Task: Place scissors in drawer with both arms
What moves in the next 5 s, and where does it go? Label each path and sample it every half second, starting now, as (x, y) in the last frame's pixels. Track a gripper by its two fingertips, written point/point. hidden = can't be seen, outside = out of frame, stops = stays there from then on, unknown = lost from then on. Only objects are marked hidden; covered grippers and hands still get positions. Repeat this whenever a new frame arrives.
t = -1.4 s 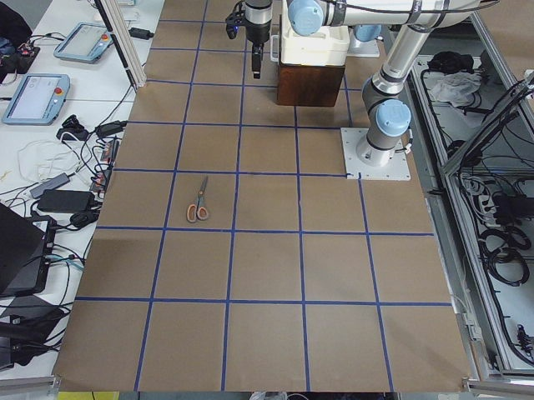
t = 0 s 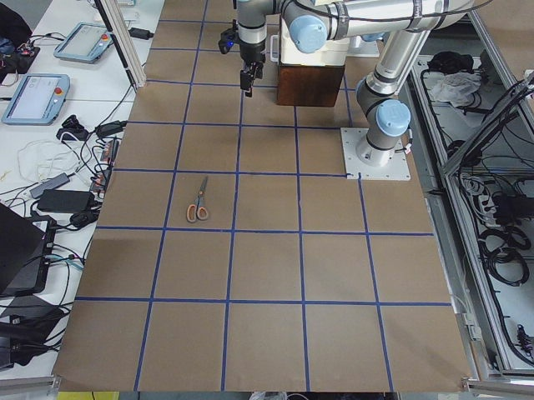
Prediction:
orange-handled scissors: (199, 202) (199, 202) (199, 202) (199, 202) (199, 202) (199, 202) (199, 202) (199, 202) (199, 203) (200, 202) (199, 189)
left gripper: (248, 97)/(256, 84) (234, 123)/(249, 112) (219, 148)/(242, 140) (205, 175)/(233, 171) (198, 188)/(226, 186) (193, 196)/(219, 196) (193, 199)/(216, 199) (194, 201)/(212, 201) (195, 202)/(208, 202) (198, 201)/(203, 201) (197, 188)/(201, 188)
right gripper: outside outside outside (247, 38)/(268, 36) (251, 44)/(271, 40) (253, 48)/(273, 42) (254, 50)/(274, 43) (255, 52)/(274, 45) (255, 54)/(275, 46) stops

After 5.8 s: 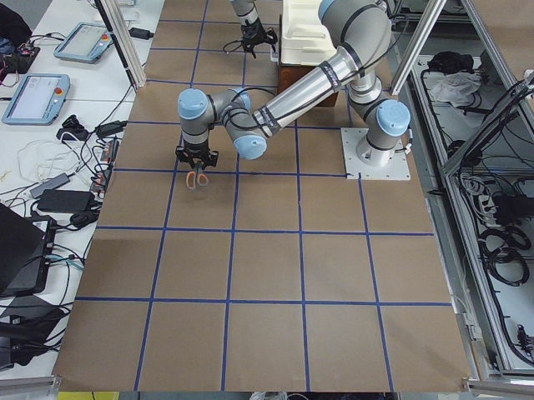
wooden drawer with white handle: (299, 54) (296, 54) (291, 54) (285, 54) (281, 54) (277, 54) (271, 54) (267, 54) (263, 54) (259, 54) (258, 55)
right gripper: (255, 58)/(275, 52) (249, 59)/(270, 53) (244, 58)/(265, 53) (238, 56)/(259, 52) (234, 55)/(255, 52) (230, 54)/(251, 51) (225, 52)/(245, 51) (221, 51)/(241, 51) (216, 51)/(237, 51) (212, 52)/(233, 52) (210, 51)/(232, 51)

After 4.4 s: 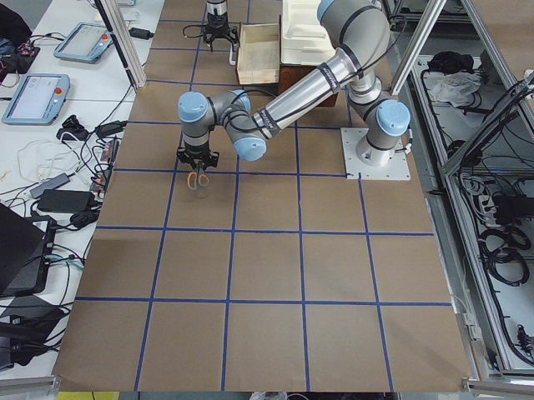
orange-handled scissors: (198, 170) (197, 164) (198, 157) (209, 126) (221, 95) (233, 69) (248, 55) (254, 55) (259, 56) (258, 59) (257, 62)
left gripper: (196, 169)/(200, 169) (195, 164)/(200, 164) (195, 156)/(200, 156) (207, 125)/(212, 125) (218, 94)/(223, 94) (231, 68)/(236, 68) (246, 54)/(251, 54) (251, 53)/(256, 53) (256, 54)/(261, 54) (247, 50)/(261, 49) (237, 51)/(255, 48)

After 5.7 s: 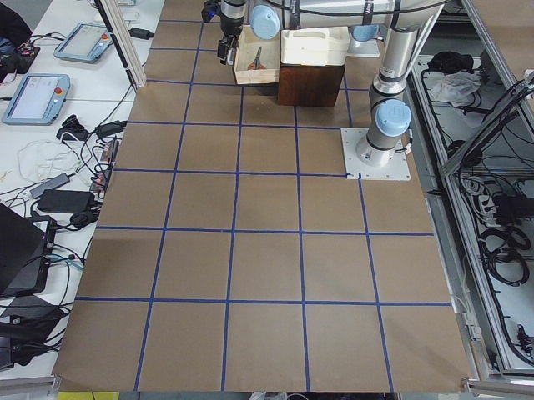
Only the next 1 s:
left gripper: (223, 65)/(230, 55) (236, 69)/(240, 60) (248, 73)/(250, 65)

